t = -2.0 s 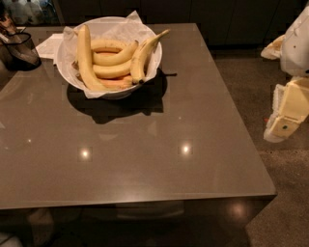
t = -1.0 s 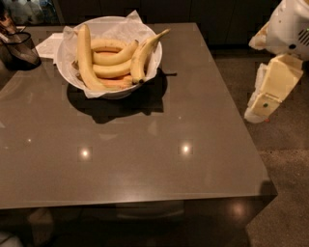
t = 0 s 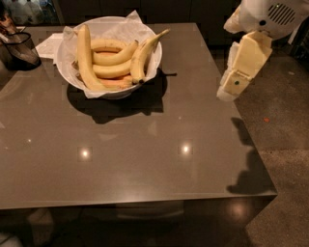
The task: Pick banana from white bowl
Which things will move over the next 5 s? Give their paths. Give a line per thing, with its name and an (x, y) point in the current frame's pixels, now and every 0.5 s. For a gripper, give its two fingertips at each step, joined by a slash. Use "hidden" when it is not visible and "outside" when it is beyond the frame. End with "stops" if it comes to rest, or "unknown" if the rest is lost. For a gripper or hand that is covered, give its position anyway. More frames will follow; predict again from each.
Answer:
robot gripper: (224, 97)/(226, 27) (186, 80)/(192, 14) (161, 70)/(169, 8) (145, 64)/(156, 6) (129, 58)/(143, 6) (114, 56)/(132, 9) (91, 55)/(116, 18) (79, 53)/(111, 25) (77, 52)/(114, 19) (75, 54)/(115, 24) (71, 56)/(115, 29)

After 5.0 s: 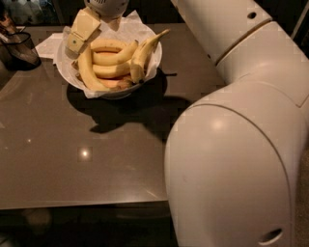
robot gripper: (71, 56)/(115, 29) (72, 61)/(109, 40) (72, 64)/(108, 44) (76, 66)/(107, 49) (79, 66)/(105, 54) (78, 65)/(102, 54) (79, 58)/(97, 51) (72, 57)/(102, 46) (59, 56)/(115, 39) (57, 59)/(113, 41) (55, 57)/(111, 40)

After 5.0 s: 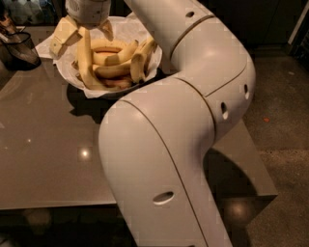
long yellow banana: (87, 63) (87, 63) (87, 63) (87, 63) (86, 64) (84, 66) (83, 69) (83, 69) (83, 69) (81, 71) (80, 71)
robot gripper: (55, 57)/(111, 40) (56, 58)/(114, 43) (47, 65)/(107, 51) (48, 69)/(102, 56) (58, 71)/(95, 62) (58, 72)/(96, 63) (57, 72)/(97, 64) (62, 73)/(97, 64) (70, 72)/(97, 65) (75, 72)/(95, 66) (77, 72)/(94, 67)

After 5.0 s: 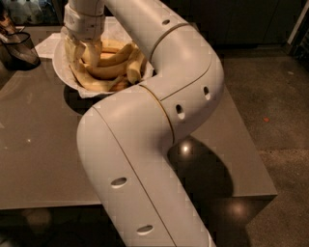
long yellow banana: (80, 71) (80, 71) (80, 71) (83, 66) (84, 64) stops
robot gripper: (77, 72)/(94, 67) (77, 72)/(94, 67) (77, 72)/(94, 67) (57, 68)/(103, 62) (52, 65)/(108, 57) (55, 62)/(110, 53) (59, 56)/(113, 47) (59, 60)/(111, 48) (59, 61)/(110, 45) (67, 65)/(107, 49) (81, 66)/(99, 59)

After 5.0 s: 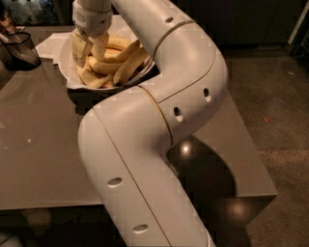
robot gripper: (81, 66)/(99, 59) (90, 65)/(95, 63) (90, 65)/(95, 63) (94, 63)/(98, 61) (99, 61)/(103, 59) (105, 56)/(110, 55) (109, 61)/(114, 61) (108, 68)/(113, 68) (104, 66)/(109, 66) (98, 62)/(104, 62) (104, 61)/(109, 61)

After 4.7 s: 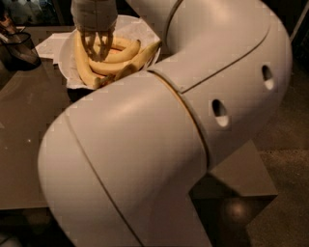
robot gripper: (95, 61)/(100, 61) (108, 60)/(113, 60) (119, 60)/(124, 60) (127, 60)/(131, 59) (126, 60)/(131, 60) (99, 55)/(154, 51) (100, 56)/(154, 53) (106, 58)/(151, 56) (100, 56)/(156, 55) (110, 62)/(144, 60) (111, 66)/(141, 64)

